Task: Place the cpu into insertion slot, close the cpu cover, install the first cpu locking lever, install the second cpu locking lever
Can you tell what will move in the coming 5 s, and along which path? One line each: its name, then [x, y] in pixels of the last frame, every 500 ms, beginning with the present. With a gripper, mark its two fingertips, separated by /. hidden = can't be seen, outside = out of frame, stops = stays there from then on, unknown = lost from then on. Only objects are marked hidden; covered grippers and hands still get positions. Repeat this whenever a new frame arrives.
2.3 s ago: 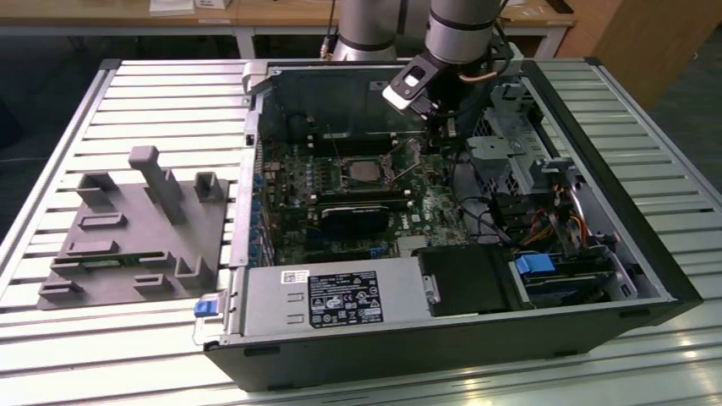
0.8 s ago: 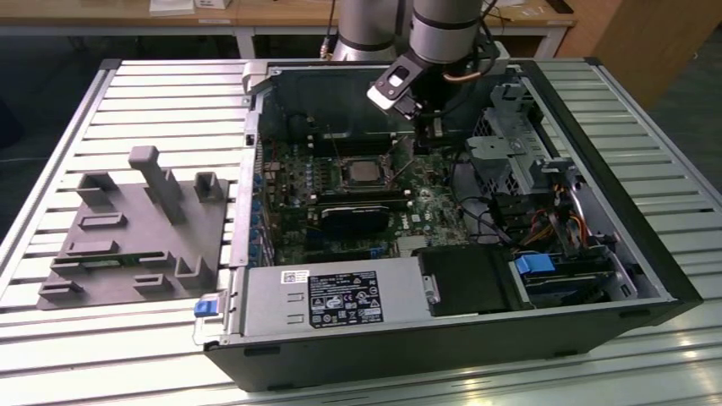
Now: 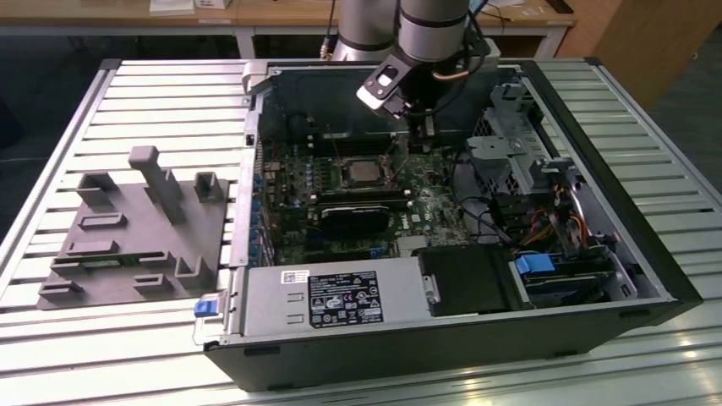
gripper: [416, 152]/[416, 152] [412, 152]/[412, 151] [408, 151]/[408, 151] [403, 151]/[403, 151] [400, 151]/[400, 151] [400, 151]/[400, 151] [394, 153]/[393, 152] [393, 153]/[393, 152] [390, 153]/[390, 153] stops

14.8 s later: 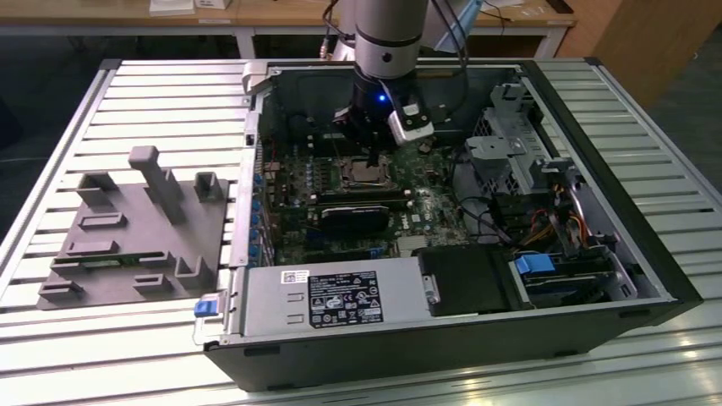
metal cpu locking lever: [380, 170] [379, 171] [377, 172] [375, 173] [373, 175] [371, 176] [370, 177] [369, 178] stops
gripper: [375, 163]/[374, 162] [372, 163]/[372, 163] [369, 164]/[369, 164] [364, 164]/[364, 164] [360, 165]/[359, 165] [356, 167]/[356, 167] [354, 168]/[354, 168] stops

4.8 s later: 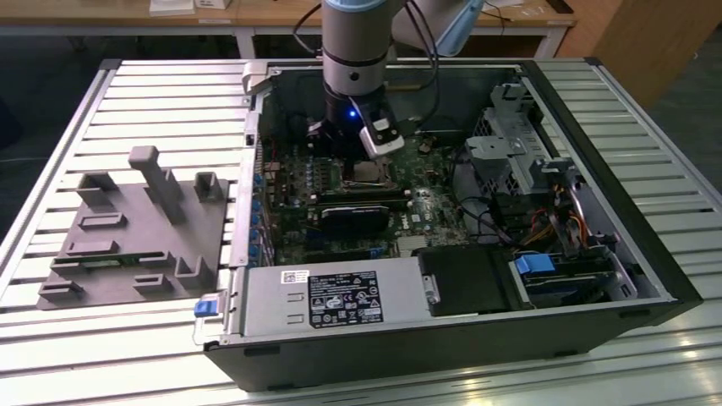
gripper: [351, 172]/[350, 172] [350, 173]/[350, 173] [350, 173]/[350, 173] [350, 174]/[350, 174] [350, 174]/[350, 174] [350, 173]/[350, 173] [350, 171]/[350, 171] [351, 170]/[351, 170] [357, 170]/[357, 170] [362, 170]/[362, 170] [367, 170]/[366, 170]

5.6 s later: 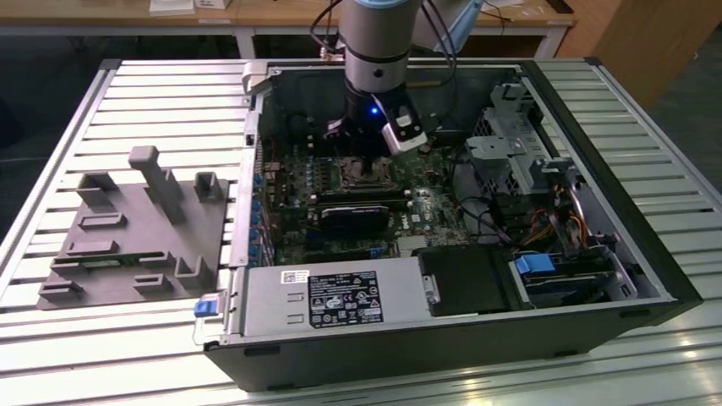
gripper: [368, 170]/[368, 170] [370, 169]/[370, 169] [371, 164]/[370, 164] [371, 161]/[371, 161] [371, 157]/[371, 157] [372, 154]/[371, 154] [372, 151]/[372, 151] stops

